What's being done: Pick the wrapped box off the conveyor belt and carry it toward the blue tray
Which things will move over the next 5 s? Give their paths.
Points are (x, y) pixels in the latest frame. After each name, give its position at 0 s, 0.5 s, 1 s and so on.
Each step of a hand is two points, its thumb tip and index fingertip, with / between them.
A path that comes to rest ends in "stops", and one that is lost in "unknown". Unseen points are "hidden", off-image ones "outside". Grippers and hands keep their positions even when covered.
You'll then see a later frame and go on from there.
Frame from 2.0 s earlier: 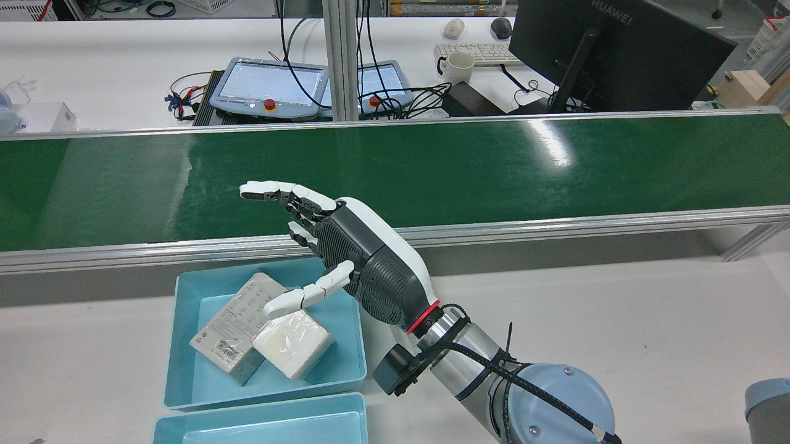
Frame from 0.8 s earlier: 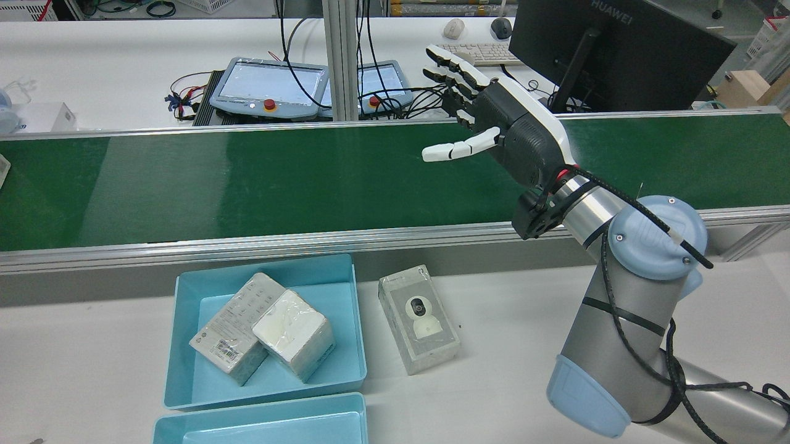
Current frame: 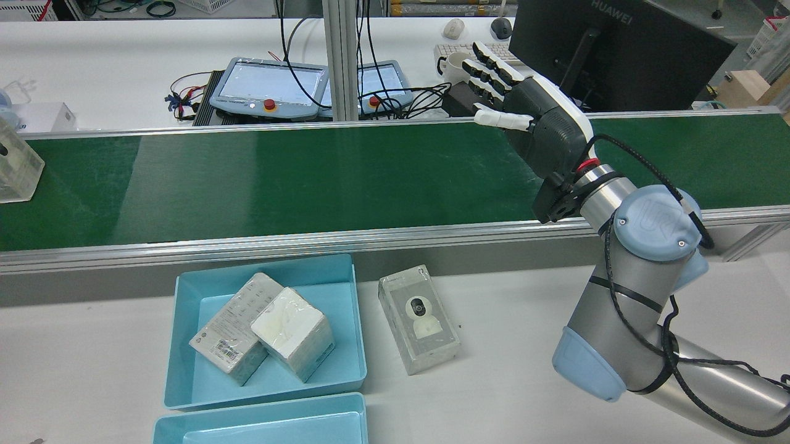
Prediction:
plastic-wrapped camera box: (9, 160) (21, 148) (26, 147) (52, 144) (66, 143) (96, 142) (120, 141) (142, 140) (164, 139) (191, 138) (217, 137)
five-fingered robot hand: (475, 118)/(475, 44) (457, 126)/(452, 60) (456, 126)/(451, 62) (452, 123)/(448, 70) (450, 126)/(446, 80) (448, 125)/(464, 90) (455, 127)/(472, 99) (463, 131)/(475, 107) (471, 130)/(477, 107) (475, 112)/(471, 75) (479, 95)/(466, 43)

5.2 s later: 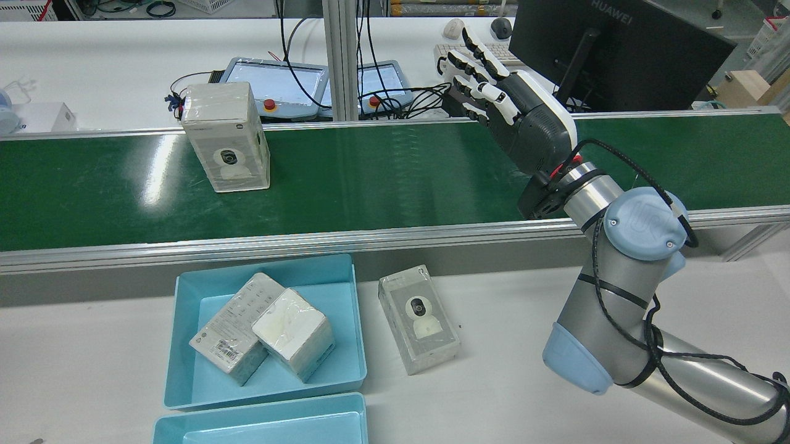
plastic-wrapped camera box: (227, 137) (244, 136) (275, 135) (290, 134) (311, 134) (339, 132) (364, 131) (387, 131) (405, 130) (429, 129) (434, 132)
five-fingered robot hand: (480, 88)/(464, 30) (483, 83)/(460, 30) (455, 134)/(457, 39) (451, 143)/(452, 45) (451, 137)/(450, 48) (451, 132)/(452, 51) (448, 131)/(449, 54) (445, 130)/(446, 57) (440, 131)/(441, 60) (439, 134)/(440, 67) (444, 121)/(441, 74)

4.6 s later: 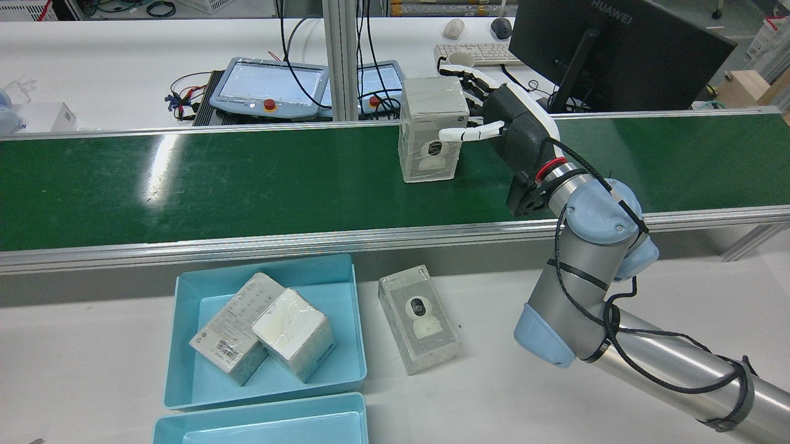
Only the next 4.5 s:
plastic-wrapped camera box: (433, 128) (435, 133) (428, 135) (372, 145) (321, 198) (306, 254) (283, 290) (235, 360) (198, 414) (190, 431)
five-fingered robot hand: (439, 134)/(441, 68) (446, 118)/(441, 76) (446, 99)/(437, 79) (402, 96)/(387, 80) (340, 177)/(323, 131) (304, 284)/(290, 194) (282, 329)/(262, 230) (222, 398)/(196, 282) (189, 443)/(152, 319) (209, 443)/(155, 328)

